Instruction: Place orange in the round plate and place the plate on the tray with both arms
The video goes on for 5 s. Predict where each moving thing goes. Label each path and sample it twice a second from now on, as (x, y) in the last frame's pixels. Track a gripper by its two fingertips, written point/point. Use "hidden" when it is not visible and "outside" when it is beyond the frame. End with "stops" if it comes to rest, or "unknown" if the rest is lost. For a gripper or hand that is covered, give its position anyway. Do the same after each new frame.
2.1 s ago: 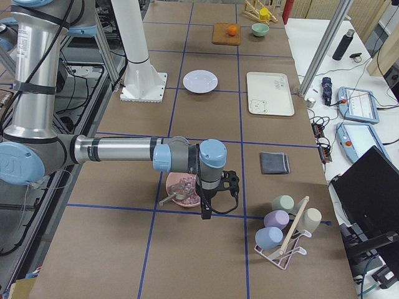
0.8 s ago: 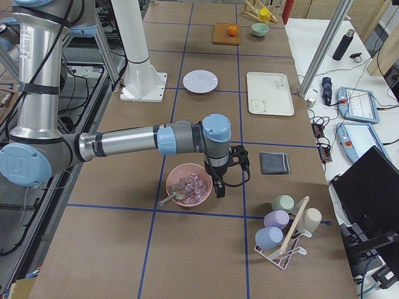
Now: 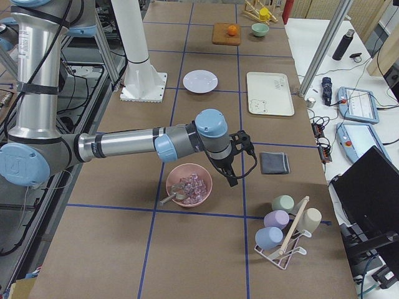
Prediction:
orange: (232, 30) (232, 30) (232, 30) (232, 30) (232, 30) (232, 30) (232, 30) (234, 32) (237, 35) (233, 48) hidden
robot's left gripper: outside outside/(236, 2) (236, 8)/(233, 14) (233, 18)/(230, 24) (234, 25)/(231, 31) (234, 28)/(231, 34) (233, 30)/(231, 34) (237, 26)/(235, 30) (241, 26)/(240, 30) (232, 51)/(232, 56) (215, 67)/(215, 73)
robot's right gripper: (223, 164)/(233, 183) (231, 146)/(235, 165) (231, 130)/(231, 146) (226, 127)/(226, 142) (226, 127)/(226, 142) (226, 128)/(225, 143) (226, 128)/(225, 143) (226, 127)/(226, 142) (229, 118)/(229, 133) (230, 102)/(229, 116) (224, 89)/(220, 103)

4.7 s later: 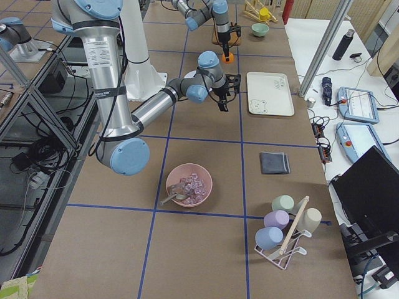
orange: (228, 58) hidden hidden hidden (200, 81) stops
robot's left gripper: (225, 58)/(226, 64) (209, 71)/(209, 77) (201, 76)/(201, 83) (203, 70)/(202, 78) (225, 47)/(224, 54) (244, 21)/(240, 28) outside/(248, 2) outside stops
robot's right gripper: (228, 95)/(226, 109) (220, 87)/(215, 101) (213, 85)/(207, 99) (208, 85)/(203, 98) (203, 81)/(197, 95) (196, 79)/(189, 92) (191, 79)/(183, 91) (192, 80)/(184, 92) (194, 84)/(187, 95) (195, 86)/(190, 93) (195, 87)/(191, 93)

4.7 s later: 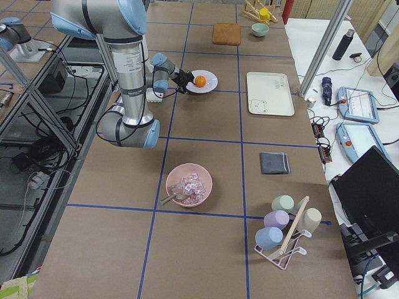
orange: (200, 81) (202, 79) (204, 78) (208, 76) (211, 74) (221, 70) (238, 64) (253, 69) (266, 80) (278, 90) (276, 90)
white round plate: (200, 82) (202, 80) (204, 78) (206, 76) (208, 74) (219, 69) (235, 63) (249, 68) (262, 79) (273, 89) (271, 89)
robot's right gripper: (195, 86)/(191, 93) (195, 88)/(193, 91) (197, 84)/(195, 87) (200, 78)/(199, 79) (203, 74)/(202, 75) (212, 66)/(212, 66) (228, 62)/(227, 63) (246, 72)/(246, 72) (261, 79)/(261, 80) (263, 87)/(263, 88) (259, 85)/(258, 87)

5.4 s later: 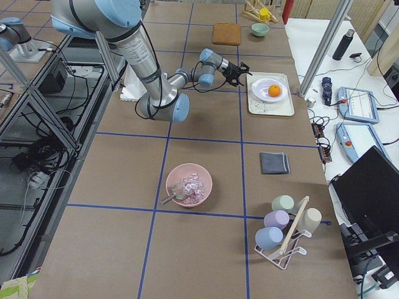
robot's right gripper: (252, 77)/(245, 86) (246, 76)/(239, 88) (250, 91)/(247, 102) (258, 121)/(262, 134) (240, 162)/(246, 180) (213, 190)/(216, 211) (209, 194)/(210, 216) (207, 195)/(209, 217) (206, 198)/(208, 220) stops

